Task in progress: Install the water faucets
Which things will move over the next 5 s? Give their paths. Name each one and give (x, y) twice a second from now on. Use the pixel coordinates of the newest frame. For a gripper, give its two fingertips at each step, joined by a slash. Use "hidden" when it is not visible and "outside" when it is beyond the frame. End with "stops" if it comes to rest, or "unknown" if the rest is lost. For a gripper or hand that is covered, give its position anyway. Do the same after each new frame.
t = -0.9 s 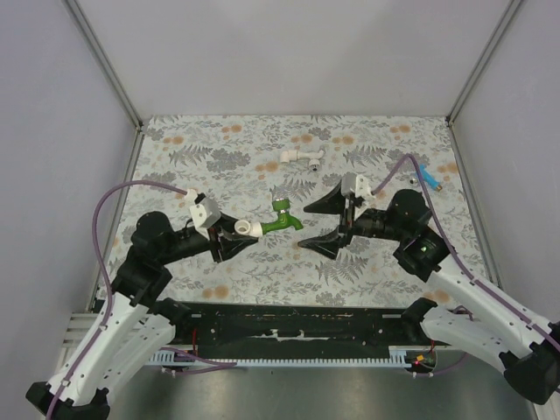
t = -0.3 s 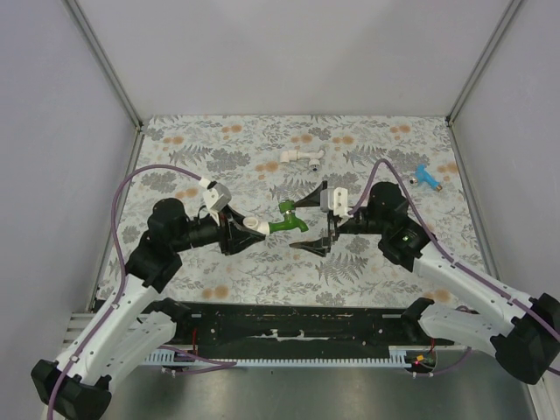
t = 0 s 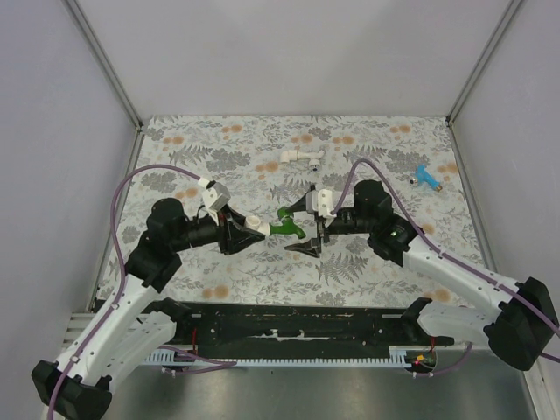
green faucet with white elbow fitting: (276, 225) (269, 228) (265, 225) (263, 227) (259, 230) (251, 229) (246, 224) (246, 220) (251, 213) (263, 212) (292, 223)
robot's left gripper: (259, 226)/(264, 235) (259, 225)/(263, 234) (254, 216)/(260, 221) (255, 213)/(259, 215) (254, 211)/(258, 215) (244, 208)/(248, 211) (237, 204)/(240, 203) (237, 202)/(238, 200) (238, 200)/(239, 200) (244, 202)/(245, 206) (229, 208)/(241, 211)
robot's right gripper: (285, 247)/(285, 212) (280, 254)/(279, 222) (269, 252)/(272, 221) (268, 244)/(270, 228) (267, 235)/(267, 235) (267, 251)/(273, 221) (242, 260)/(257, 229) (236, 239)/(257, 215) (248, 228)/(257, 217) (260, 233)/(263, 223) (289, 226)/(296, 216)

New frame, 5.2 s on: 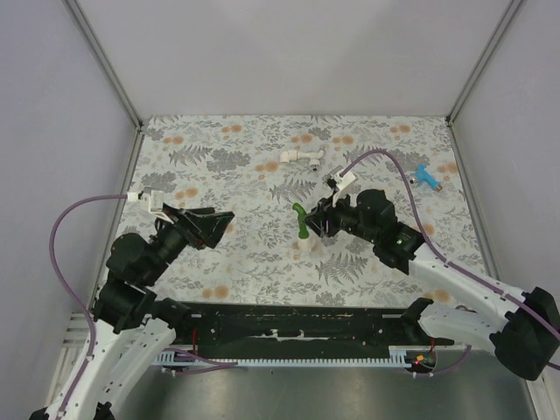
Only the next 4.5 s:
green faucet with white elbow fitting: (304, 228) (327, 254) (327, 255) (325, 251) (316, 235) (303, 202) (301, 195) stops
robot's left gripper: (214, 207)/(232, 211) (203, 215)/(225, 217) (191, 214)/(215, 216) (191, 215)/(214, 217) (190, 215)/(213, 218) (189, 215)/(212, 217) (183, 216)/(206, 217) (173, 214)/(197, 214) (151, 211)/(175, 204) (138, 215)/(161, 203)
robot's right gripper: (302, 218)/(311, 211) (305, 215)/(306, 215) (318, 226)/(340, 217) (336, 250)/(358, 249) (336, 242)/(346, 243) (313, 199)/(329, 202) (347, 181)/(375, 183) (410, 195)/(447, 196) (425, 215)/(465, 217) (423, 216)/(462, 218)

